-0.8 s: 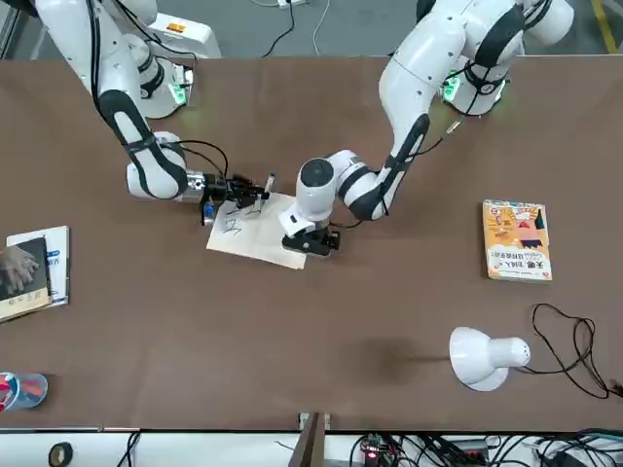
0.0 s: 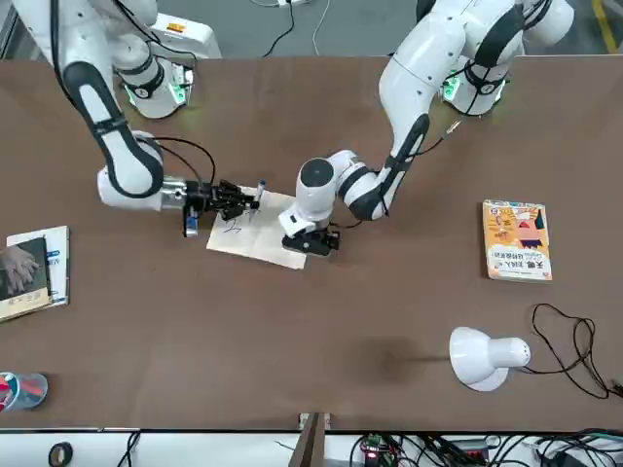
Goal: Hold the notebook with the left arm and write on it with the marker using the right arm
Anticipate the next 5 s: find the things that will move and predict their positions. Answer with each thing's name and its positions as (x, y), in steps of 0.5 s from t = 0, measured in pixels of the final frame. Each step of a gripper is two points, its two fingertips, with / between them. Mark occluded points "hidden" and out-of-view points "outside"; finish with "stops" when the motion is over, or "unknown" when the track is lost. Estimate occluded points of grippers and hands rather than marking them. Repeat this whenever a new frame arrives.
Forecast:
white and blue marker: (256, 200) (214, 200) (166, 207) (117, 230) (99, 247) (102, 253) (107, 254) (115, 253) stops
left gripper: (258, 206)/(256, 200) (217, 204)/(216, 200) (170, 211)/(170, 207) (122, 231)/(120, 227) (105, 248)/(103, 242) (108, 253)/(106, 246) (112, 254)/(110, 246) (116, 253)/(114, 245) (116, 253)/(114, 245) (125, 255)/(124, 248) (128, 252)/(128, 245)
right gripper: (297, 252)/(303, 244) (296, 253)/(302, 245) (296, 255)/(302, 248) (306, 263)/(312, 255) (326, 268)/(332, 261) (366, 267)/(371, 260) (418, 264)/(422, 256) (455, 252)/(458, 244) (473, 231)/(476, 223) (493, 216)/(496, 208) (511, 197)/(514, 189)

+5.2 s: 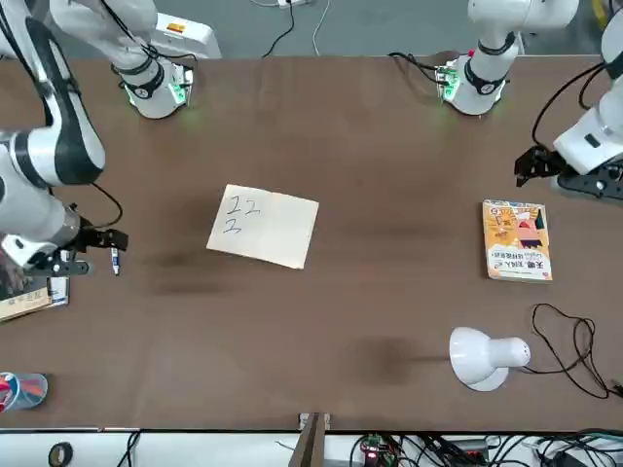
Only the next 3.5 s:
left gripper: (126, 248)/(127, 240) (92, 225)/(95, 214) (63, 192)/(66, 181) (54, 188)/(57, 178) (56, 195)/(58, 186) (53, 197)/(56, 188) (49, 199)/(52, 189) (45, 200)/(49, 191)
right gripper: (518, 187)/(520, 179) (537, 163)/(539, 156) (563, 165)/(564, 156) (575, 162)/(575, 153) stops

